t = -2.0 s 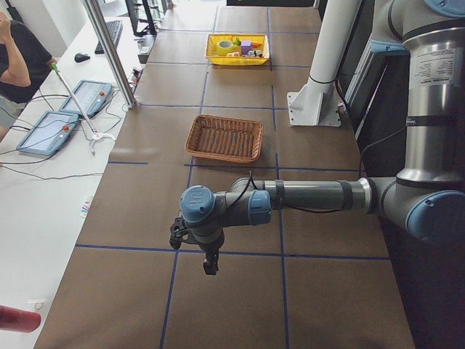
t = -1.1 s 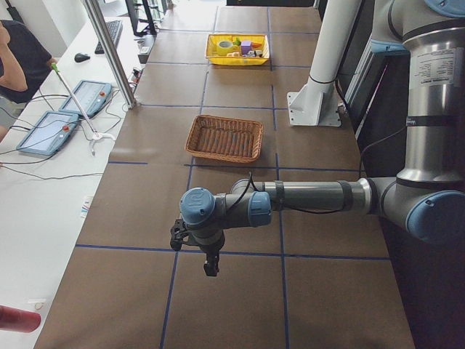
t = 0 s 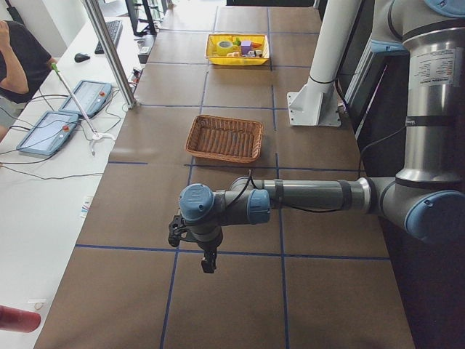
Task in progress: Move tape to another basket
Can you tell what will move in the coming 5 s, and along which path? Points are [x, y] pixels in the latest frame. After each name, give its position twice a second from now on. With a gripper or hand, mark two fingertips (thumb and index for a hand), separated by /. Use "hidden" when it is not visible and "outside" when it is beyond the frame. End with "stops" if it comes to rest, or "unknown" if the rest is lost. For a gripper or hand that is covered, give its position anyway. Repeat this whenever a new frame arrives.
yellow tape roll: [225, 48] [225, 48] [225, 48] [225, 48] [225, 48] [225, 48] [224, 48] [222, 43] [219, 38] stops
human hand on the left: [1, 26]/[0, 23] [9, 36]/[8, 33] [51, 71]/[55, 75] stops
robot's left gripper: [214, 267]/[218, 240] [213, 266]/[218, 239] [211, 264]/[216, 238] [211, 264]/[216, 237] [210, 263]/[215, 237] [210, 263]/[215, 237] [210, 263]/[215, 237] [211, 263]/[216, 236] [211, 260]/[216, 234] [207, 252]/[213, 226] [201, 225]/[205, 200]
robot's right gripper: [236, 6]/[234, 0] [230, 9]/[228, 4] [226, 24]/[225, 19] [225, 42]/[224, 36] [225, 49]/[224, 43] [226, 50]/[225, 44] [226, 51]/[226, 46] [226, 49]/[226, 48] [224, 41]/[223, 40] [219, 37]/[219, 36] [219, 43]/[220, 43]

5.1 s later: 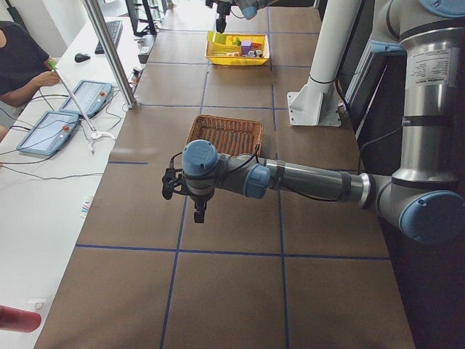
yellow tape roll: [217, 38] [222, 42] [228, 46] [237, 47] [249, 47] [263, 48] [268, 47] [272, 48] [274, 49] stops
robot's left gripper: [201, 216]/[204, 191] [206, 177]/[204, 153] [212, 150]/[208, 127] [220, 118]/[214, 97] [232, 95]/[224, 76] [247, 73]/[239, 56] [260, 61]/[251, 44] [268, 55]/[259, 39] [270, 53]/[261, 36] [274, 50]/[265, 35] [275, 49]/[266, 35]
robot's right gripper: [220, 44]/[220, 44] [224, 50]/[225, 51] [231, 55]/[232, 57] [240, 56]/[241, 58] [252, 59]/[253, 61] [267, 58]/[267, 61] [272, 58]/[272, 60] [274, 59]/[274, 62] [276, 61]/[277, 63] stops

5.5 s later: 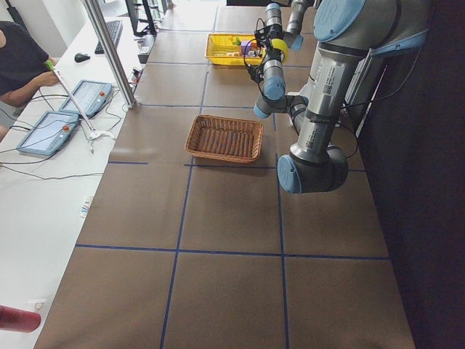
yellow tape roll: [276, 50] [267, 55] [258, 59] [248, 66] [233, 85] [232, 102] [232, 119] [232, 133] [227, 137] stops
robot's left gripper: [271, 44]/[269, 41] [271, 42]/[269, 39] [256, 45]/[254, 41] [244, 59]/[242, 55] [233, 79]/[232, 75] [232, 98]/[231, 94] [236, 120]/[237, 117] [232, 131]/[233, 129] [228, 135]/[228, 133] [226, 137]/[229, 128] [219, 134]/[222, 121]
robot's right gripper: [278, 56]/[280, 64] [277, 52]/[280, 65] [270, 49]/[273, 63] [242, 44]/[245, 54] [220, 46]/[221, 47] [214, 38]/[212, 32] [219, 24]/[215, 17] [228, 16]/[224, 11] [230, 13]/[226, 8] [228, 11]/[225, 6] [231, 9]/[228, 3]

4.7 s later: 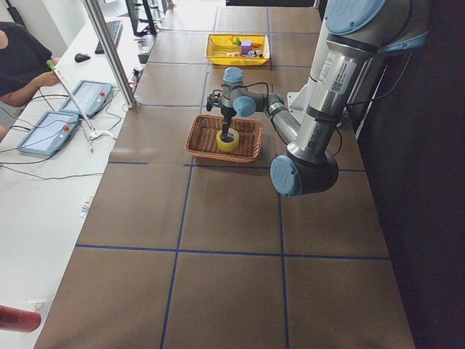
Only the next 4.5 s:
robot's left gripper: [225, 136]/[228, 125] [213, 135]/[217, 121] [197, 159]/[204, 142] [193, 203]/[202, 182] [206, 249]/[212, 224] [211, 259]/[216, 233] stops
robot's right gripper: [228, 10]/[224, 4] [233, 8]/[231, 3] [236, 7]/[234, 2] stops

